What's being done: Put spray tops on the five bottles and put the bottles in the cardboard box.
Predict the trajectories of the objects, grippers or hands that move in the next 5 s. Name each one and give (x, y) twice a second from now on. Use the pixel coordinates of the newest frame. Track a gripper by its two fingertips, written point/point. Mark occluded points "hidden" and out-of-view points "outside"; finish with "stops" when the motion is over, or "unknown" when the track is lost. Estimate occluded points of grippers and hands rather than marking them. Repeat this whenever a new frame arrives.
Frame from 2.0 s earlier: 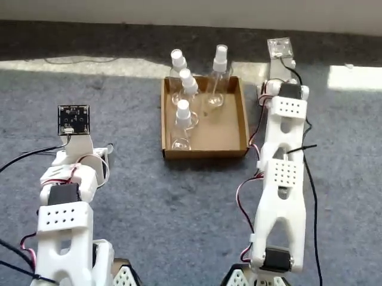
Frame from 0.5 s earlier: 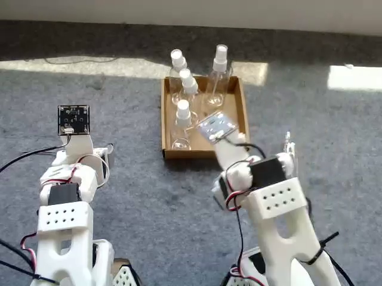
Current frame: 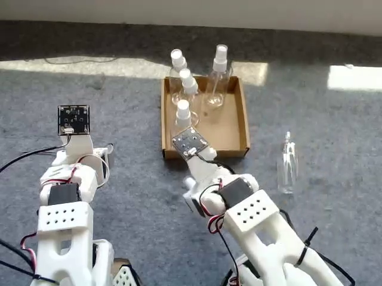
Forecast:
white spray top with tube: (199, 205) (197, 212) (196, 214) (196, 214) (196, 214) (196, 214) (196, 214) (196, 214) (196, 214) (196, 214) (191, 216)
left gripper: (87, 148)/(111, 145) (87, 148)/(111, 145) (87, 148)/(111, 145) (87, 148)/(111, 145) (88, 150)/(112, 148) (95, 160)/(120, 161) (121, 171)/(145, 178) (158, 176)/(180, 187) (170, 177)/(192, 189) (173, 188)/(194, 195) (179, 196)/(195, 200)
right gripper: (191, 194)/(202, 187) (204, 187)/(221, 179) (250, 170)/(271, 165) (277, 163)/(300, 163) (274, 161)/(297, 162) (276, 160)/(296, 159) (281, 154)/(301, 151) (288, 153)/(308, 149) (287, 152)/(307, 149) stops

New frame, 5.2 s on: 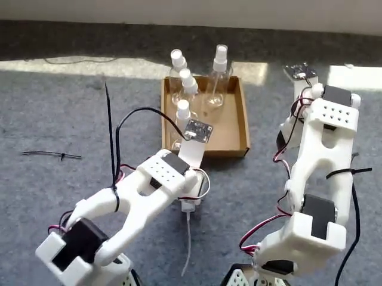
clear plastic bottle: hidden hidden hidden (292, 155) (243, 132) (215, 133) (201, 150) (193, 161) (200, 159) (210, 157) (210, 157)
white spray top with tube: (189, 216) (178, 216) (177, 200) (160, 186) (105, 118) (109, 83) (154, 72) (194, 76) (203, 106) (210, 134) (210, 135)
left gripper: (182, 198)/(195, 201) (178, 200)/(190, 204) (179, 183)/(191, 189) (166, 162)/(180, 169) (96, 95)/(119, 94) (96, 59)/(122, 57) (142, 43)/(168, 44) (184, 45)/(209, 50) (195, 80)/(223, 90) (193, 98)/(230, 116) (187, 88)/(226, 107)
right gripper: (285, 151)/(304, 148) (285, 151)/(304, 148) (284, 152)/(304, 149) (276, 143)/(300, 135) (225, 130)/(253, 120) (196, 134)/(224, 121) (182, 149)/(208, 133) (174, 157)/(199, 139) (181, 154)/(208, 138) (192, 149)/(220, 134) (191, 148)/(220, 134)

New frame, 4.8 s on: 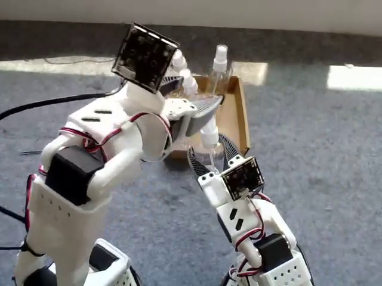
clear plastic bottle: (210, 157) (210, 157) (211, 156) (211, 156) hidden hidden (253, 96) (234, 94) (230, 103) (229, 112) (229, 112)
white spray top with tube: (209, 136) (211, 135) (212, 134) (244, 133) (326, 130) (292, 95) (261, 70) (242, 69) (236, 79) (234, 89) (234, 90)
left gripper: (182, 78)/(223, 98) (195, 103)/(231, 121) (189, 103)/(226, 123) (143, 96)/(186, 114) (84, 132)/(125, 138) (88, 151)/(123, 155) (90, 164)/(120, 167) stops
right gripper: (191, 148)/(220, 134) (191, 148)/(220, 134) (192, 148)/(221, 134) (220, 142)/(249, 133) (288, 129)/(316, 129) (264, 107)/(291, 104) (239, 87)/(267, 82) (221, 81)/(250, 76) (218, 91)/(246, 86) (216, 100)/(244, 96) (216, 102)/(244, 97)

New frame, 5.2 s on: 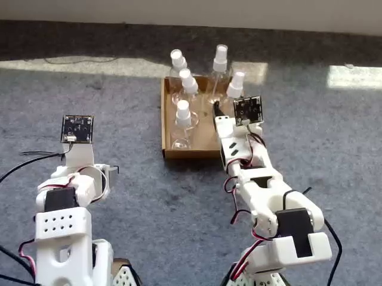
clear plastic bottle: (229, 113) (228, 114) (228, 114) (229, 115) (232, 117) (235, 117) (237, 117) (237, 116) (232, 112) (231, 109) (230, 110)
white spray top with tube: (234, 91) (233, 93) (233, 92) (234, 93) (237, 96) (240, 96) (242, 94) (242, 93) (238, 90) (235, 86) (234, 87)
right gripper: (216, 102)/(244, 97) (216, 105)/(243, 99) (216, 103)/(242, 98) (217, 103)/(243, 99) (219, 106)/(245, 102) (221, 105)/(249, 100) (223, 105)/(251, 99) (223, 104)/(250, 99) (219, 100)/(246, 95) (218, 95)/(244, 91) (217, 96)/(244, 92)

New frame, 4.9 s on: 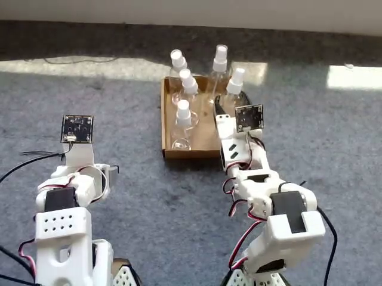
clear plastic bottle: (230, 110) (230, 110) (230, 111) (230, 109) (230, 109) (224, 114) (217, 120) stops
white spray top with tube: (234, 87) (236, 86) (236, 88) (236, 86) (236, 85) (244, 87) (254, 89) stops
right gripper: (217, 97)/(244, 92) (218, 95)/(246, 91) (216, 98)/(245, 92) (216, 98)/(245, 92) (216, 98)/(245, 92) (229, 95)/(256, 90) (245, 90)/(270, 88) (240, 107)/(265, 105) (229, 109)/(255, 109) (224, 108)/(250, 111) (221, 108)/(245, 114)

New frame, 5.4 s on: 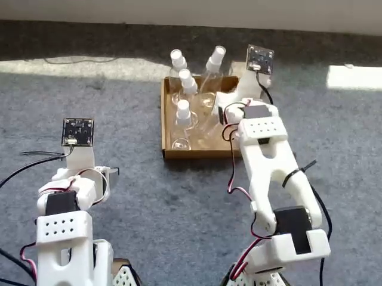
clear plastic bottle: (217, 120) (217, 120) (217, 120) (217, 120) (217, 119) (217, 119) (219, 116) (233, 112) (258, 127) (259, 143) (260, 149)
white spray top with tube: (255, 89) (255, 89) (255, 89) (255, 89) (257, 89) (258, 89) (258, 88) (260, 85) (264, 86) (264, 90) (264, 91)
right gripper: (219, 108)/(242, 116) (212, 111)/(234, 119) (207, 114)/(230, 122) (207, 115)/(229, 123) (207, 115)/(227, 124) (208, 116)/(226, 124) (211, 112)/(228, 121) (226, 106)/(243, 115) (260, 114)/(278, 122) (267, 135)/(287, 136) (264, 119)/(284, 120)

